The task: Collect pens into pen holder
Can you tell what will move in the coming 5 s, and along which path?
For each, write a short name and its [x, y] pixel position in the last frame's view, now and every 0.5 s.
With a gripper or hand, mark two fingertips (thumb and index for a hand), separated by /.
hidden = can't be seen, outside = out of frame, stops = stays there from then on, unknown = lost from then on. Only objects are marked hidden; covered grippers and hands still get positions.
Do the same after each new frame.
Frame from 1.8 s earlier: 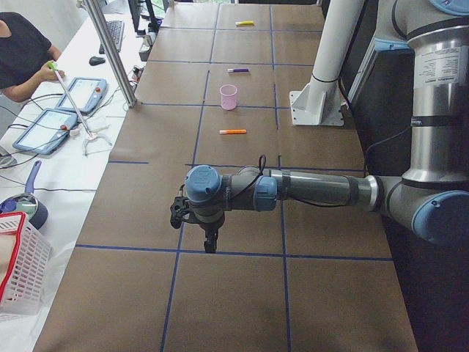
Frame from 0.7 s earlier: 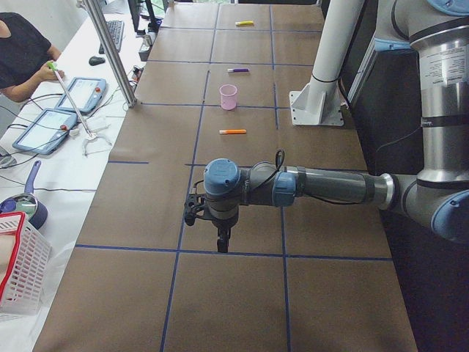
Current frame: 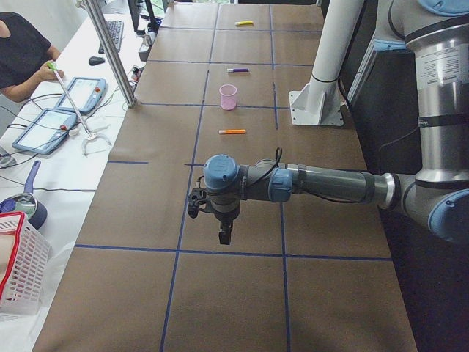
green pen: hidden hidden hidden [229, 191] [229, 191] [229, 191] [229, 191] [229, 191] [228, 160] [227, 129] [227, 104]
robot's left gripper: [229, 238]/[233, 213] [224, 211]/[230, 190] [221, 199]/[227, 181] [217, 200]/[222, 182] [221, 195]/[225, 178] [221, 196]/[225, 182] [221, 196]/[224, 185] [221, 192]/[223, 187] [216, 176]/[217, 173] [213, 140]/[214, 137] [219, 95]/[221, 92]

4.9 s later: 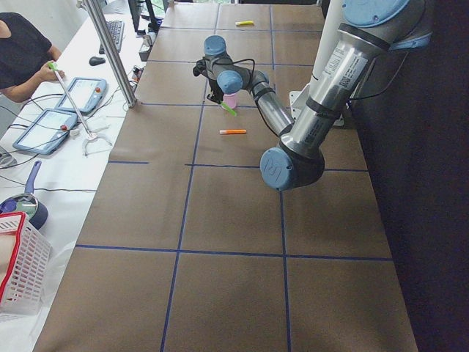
green pen: [226, 107] [227, 96] [228, 84] [229, 73] [224, 89] [225, 93] [227, 96] stops
robot's left gripper: [218, 106]/[220, 104] [216, 77]/[219, 75] [223, 69]/[226, 68] [225, 73]/[227, 72] [223, 76]/[227, 73] [220, 74]/[230, 65] [209, 78]/[216, 65] [194, 97]/[201, 84] [186, 110]/[195, 97] stops
robot's right gripper: [243, 5]/outside [242, 5]/outside [242, 5]/outside [242, 5]/outside [242, 5]/outside [243, 5]/outside [245, 11]/[244, 5] [239, 19]/[239, 13] [239, 24]/[239, 19] [241, 26]/[241, 22] [242, 26]/[242, 24]

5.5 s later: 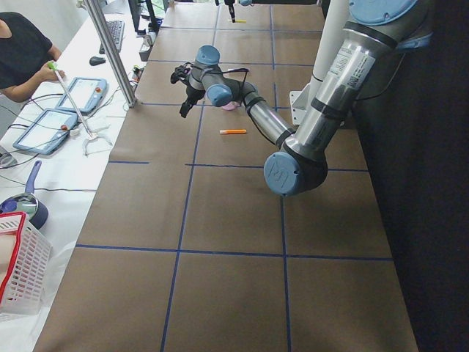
yellow pen: [237, 21] [230, 29] [223, 37] [220, 46] [225, 56] [230, 67] [228, 73] [228, 85] [228, 95] hidden hidden
robot's left gripper: [184, 116]/[194, 104] [178, 140]/[190, 128] [178, 168]/[187, 152] [179, 186]/[186, 169] [179, 189]/[186, 172] [179, 190]/[186, 172] [179, 189]/[186, 172] [179, 187]/[186, 169] [180, 182]/[186, 164] [196, 150]/[201, 134] [220, 130]/[222, 115]
robot's right gripper: [235, 24]/[235, 23] [223, 21]/[222, 20] [215, 34]/[214, 33] [216, 46]/[215, 45] [223, 59]/[222, 58] [228, 63]/[227, 62] [224, 71]/[223, 70] [221, 76]/[220, 75] [225, 76]/[222, 69] [221, 71]/[219, 65] [215, 54]/[214, 48]

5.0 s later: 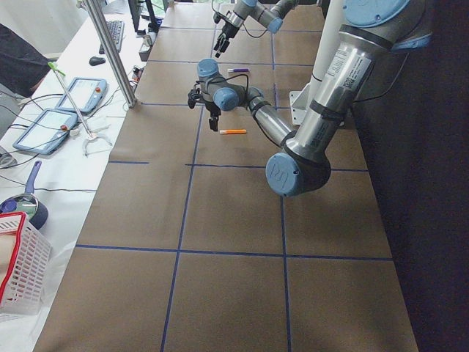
orange pen: [233, 132] [233, 132] [233, 132] [233, 132] [233, 132] [233, 132] [233, 132] [233, 131] [227, 111] [221, 89] [221, 81]
robot's left gripper: [221, 129]/[223, 115] [231, 130]/[232, 118] [228, 134]/[230, 123] [227, 135]/[229, 127] [227, 137]/[228, 128] [227, 137]/[228, 129] [227, 136]/[228, 130] [228, 133]/[228, 131] [223, 110]/[224, 108] [214, 82]/[215, 79] [219, 73]/[220, 71]
robot's right gripper: [215, 53]/[214, 47] [217, 33]/[217, 27] [224, 29]/[223, 23] stops

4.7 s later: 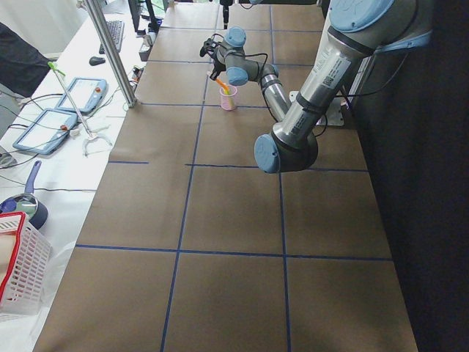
orange pen: [218, 81] [222, 81] [226, 81] [228, 89] [229, 97] stops
hand on the left: outside outside [38, 81]/[42, 81] [36, 86]/[38, 88] [33, 91]/[33, 96] [33, 91]/[31, 97] [33, 90]/[31, 96] [33, 89]/[32, 95] stops
hand on the right: outside outside [57, 56]/[61, 56] [58, 55]/[62, 54] [59, 53]/[63, 52] [61, 50]/[65, 49] [61, 50]/[65, 49] [61, 49]/[66, 48] [62, 48]/[67, 46] [63, 46]/[67, 45] [61, 50]/[64, 49]
robot's left gripper: [213, 76]/[214, 74] [222, 73]/[223, 71] [223, 78]/[225, 76] [223, 79]/[225, 76] [224, 81]/[230, 67] [223, 79]/[229, 63] [214, 87]/[221, 73] [206, 101]/[214, 89] [206, 105]/[214, 94] stops
robot's right gripper: [225, 30]/[225, 24] [225, 30]/[225, 24] [225, 30]/[225, 24] [226, 30]/[225, 24] [226, 31]/[226, 25] [230, 48]/[231, 41] [232, 64]/[232, 55] [232, 72]/[232, 64] [233, 73]/[233, 66] stops

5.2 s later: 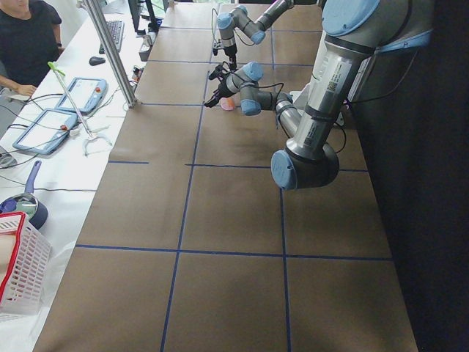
purple pen: [238, 70] [237, 68] [236, 66] [233, 67] [230, 69] [227, 71] [229, 77] [228, 80] [227, 84] [228, 89] [228, 93]
robot's left gripper: [206, 106]/[214, 95] [206, 105]/[214, 94] [206, 106]/[215, 95] [206, 109]/[215, 98] [198, 118]/[209, 110] [191, 140]/[203, 132] [188, 149]/[200, 140] [187, 149]/[200, 140] [187, 149]/[199, 140] [181, 156]/[193, 144] [177, 176]/[187, 159]
robot's right gripper: [236, 74]/[236, 70] [236, 72]/[236, 70] [235, 69]/[235, 68] [228, 65]/[228, 63] [224, 68]/[225, 67] [225, 71]/[225, 70] [226, 76]/[227, 74] [225, 80]/[226, 78] [225, 82]/[227, 77] [225, 74]/[226, 66] [223, 63]/[223, 55]

